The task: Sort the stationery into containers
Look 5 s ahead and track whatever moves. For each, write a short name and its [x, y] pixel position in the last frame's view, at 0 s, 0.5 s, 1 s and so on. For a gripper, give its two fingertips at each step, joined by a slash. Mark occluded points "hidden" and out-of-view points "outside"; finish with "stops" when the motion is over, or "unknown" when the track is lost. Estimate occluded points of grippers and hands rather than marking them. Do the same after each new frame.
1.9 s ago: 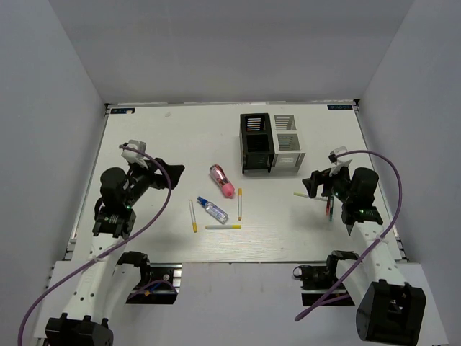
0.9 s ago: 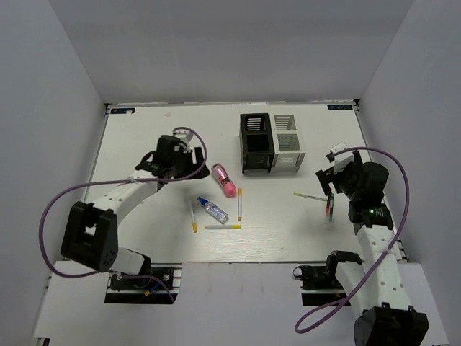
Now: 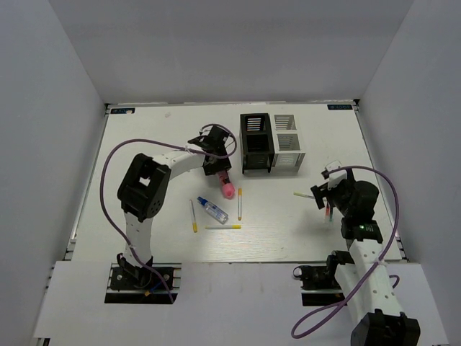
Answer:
pink-capped tube: [224, 181] [216, 174] [232, 138] [251, 122] [258, 119] hidden [254, 123] stops
robot's left gripper: [214, 172]/[226, 169] [206, 164]/[219, 161] [219, 121]/[233, 119] [245, 100]/[259, 99] [245, 97]/[259, 95] [243, 103]/[257, 102] [232, 116]/[255, 118] [192, 141]/[217, 145] [159, 161]/[186, 162] [138, 170]/[166, 165] [138, 171]/[165, 167]
robot's right gripper: [315, 188]/[336, 177] [321, 188]/[344, 178] [323, 188]/[323, 188] [318, 184]/[318, 184] [315, 187]/[315, 187] [311, 191]/[313, 189] [303, 196]/[321, 183] [294, 186]/[305, 171] [236, 202]/[246, 185] [211, 202]/[221, 185] [209, 212]/[215, 198]

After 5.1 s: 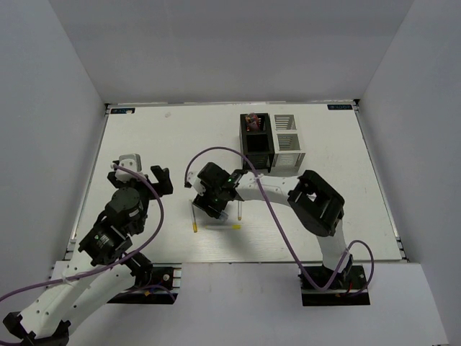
clear bottle with blue cap: [213, 210] [218, 201] [245, 148] [273, 121] [278, 115] [288, 123] [291, 128] stops
white marker with yellow cap: [193, 216] [193, 216] [193, 216] [193, 216] [193, 216] [193, 216] [193, 216] [193, 215] [195, 213] [199, 207] [233, 152]
robot's left gripper: [139, 171]/[166, 168] [153, 172]/[175, 172] [167, 173]/[189, 177] [176, 178]/[197, 183] [177, 179]/[198, 184] [177, 182]/[200, 188] [175, 203]/[192, 204] [184, 213]/[198, 213] [190, 214]/[199, 213] [198, 207]/[200, 207] [235, 151]/[236, 151]
robot's right gripper: [210, 216]/[216, 203] [211, 213]/[214, 206] [238, 142]/[244, 136] [268, 125]/[275, 120] [274, 109]/[280, 104] [274, 113]/[287, 103] [286, 108]/[286, 108] [280, 166]/[285, 157] [281, 177]/[286, 169] [278, 186]/[287, 173] [277, 192]/[288, 179]

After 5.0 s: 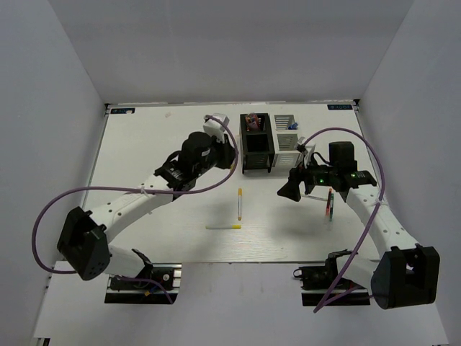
white marker with yellow cap: [232, 153] [257, 131] [261, 143] stops
white marker with pale yellow cap: [310, 196] [310, 196] [310, 196] [310, 196] [310, 196] [310, 197] [310, 199] [297, 174] [270, 139] [251, 132] [253, 143]
robot's left gripper: [235, 151]/[236, 151] [257, 126]/[258, 127] [251, 121]/[265, 125] [236, 116]/[256, 126] [207, 169]/[227, 184] [211, 177]/[229, 193] [212, 177]/[229, 194] [216, 187]/[232, 203] [210, 193]/[226, 209] [209, 193]/[225, 208] [219, 205]/[232, 221]
robot's right gripper: [277, 192]/[288, 179] [278, 190]/[289, 177] [276, 192]/[284, 181] [282, 201]/[290, 190] [297, 201]/[306, 188] [303, 195]/[305, 188] [301, 199]/[301, 198] [290, 176]/[290, 175] [264, 131]/[264, 130] [247, 125]/[247, 124] [250, 130]/[251, 123]

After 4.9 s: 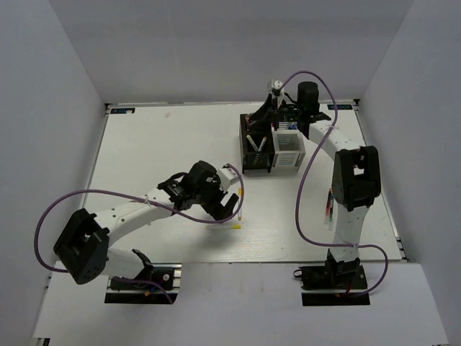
white marker with yellow cap: [223, 227] [223, 227] [222, 226] [220, 224] hidden hidden hidden hidden [259, 145] stops
robot's left gripper: [218, 200]/[232, 216] [224, 216]/[233, 231] [229, 219]/[231, 224] [227, 222]/[228, 224] [247, 187]/[249, 189] [264, 119]/[266, 120] [263, 118]/[265, 118] [251, 120]/[273, 124] [212, 128]/[240, 132] [158, 171]/[185, 173] [166, 176]/[192, 180]
robot's right gripper: [248, 127]/[249, 118] [272, 140]/[273, 139] [278, 172]/[285, 157] [281, 175]/[291, 155] [301, 161]/[301, 161] [304, 161]/[306, 160] [301, 168]/[306, 163] [294, 179]/[302, 170] [269, 189]/[274, 182] [239, 203]/[251, 193] [233, 196]/[245, 189]

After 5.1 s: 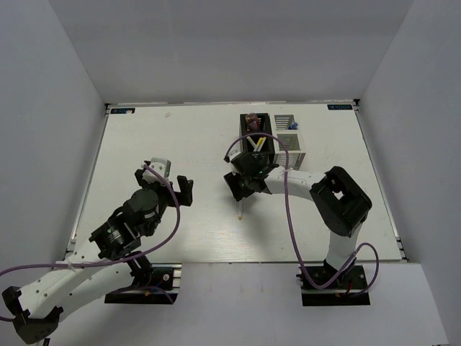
white marker with orange-yellow cap: [240, 204] [244, 205] [242, 191] [256, 156] [254, 121] [260, 137] [262, 144] stops
robot's left gripper: [165, 176]/[191, 180] [164, 175]/[190, 179] [164, 175]/[190, 179] [164, 175]/[191, 180] [165, 175]/[191, 180] [170, 176]/[196, 182] [206, 187]/[225, 203] [216, 183]/[235, 197] [200, 182]/[222, 194] [203, 187]/[224, 199] [203, 187]/[224, 199]
robot's right gripper: [234, 196]/[245, 190] [236, 197]/[236, 197] [230, 187]/[231, 186] [248, 147]/[249, 146] [246, 111]/[247, 110] [243, 127]/[249, 118] [267, 130]/[273, 123] [306, 155]/[320, 149] [322, 175]/[332, 172] [331, 197]/[336, 196] [332, 200]/[338, 200]

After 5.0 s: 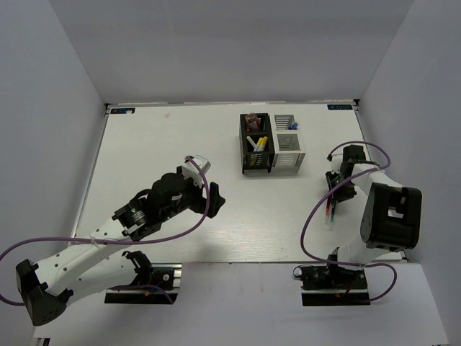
green pen: [333, 211] [335, 213] [331, 179] [308, 146] [287, 126] [290, 137] stops
red pen: [328, 205] [325, 205] [323, 205] [323, 205] [323, 205] [323, 205] [323, 205] [324, 204] [325, 202] [324, 189] [319, 149]
robot's left gripper: [203, 187]/[224, 199] [203, 187]/[224, 199] [207, 188]/[227, 202] [208, 190]/[228, 204] [208, 191]/[227, 205] [217, 191]/[235, 205] [224, 184]/[244, 196] [219, 187]/[240, 197] [221, 182]/[241, 193] [220, 179]/[241, 191] [219, 177]/[240, 189]
robot's right gripper: [332, 201]/[338, 201] [333, 201]/[333, 201] [325, 162]/[325, 162] [298, 122]/[298, 122] [280, 114]/[280, 114] [280, 134]/[287, 125] [311, 160]/[318, 156] [313, 198]/[326, 191] [317, 199]/[322, 196] [320, 200]/[320, 200] [304, 137]/[304, 137]

